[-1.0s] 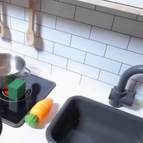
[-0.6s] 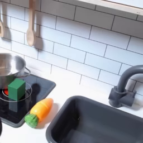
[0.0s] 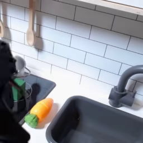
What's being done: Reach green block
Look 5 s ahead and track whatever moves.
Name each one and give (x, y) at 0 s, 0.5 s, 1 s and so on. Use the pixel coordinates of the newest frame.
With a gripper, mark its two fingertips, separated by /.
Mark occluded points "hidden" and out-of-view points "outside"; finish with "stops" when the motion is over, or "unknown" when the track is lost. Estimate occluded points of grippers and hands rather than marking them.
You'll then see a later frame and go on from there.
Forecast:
black robot gripper: outside (0, 122)/(14, 133) (0, 103)/(19, 113) (0, 84)/(23, 93) (1, 78)/(25, 86) (2, 75)/(25, 82) (3, 78)/(25, 84) (3, 80)/(25, 86) (3, 83)/(25, 89) (3, 89)/(25, 94) (4, 93)/(25, 98)

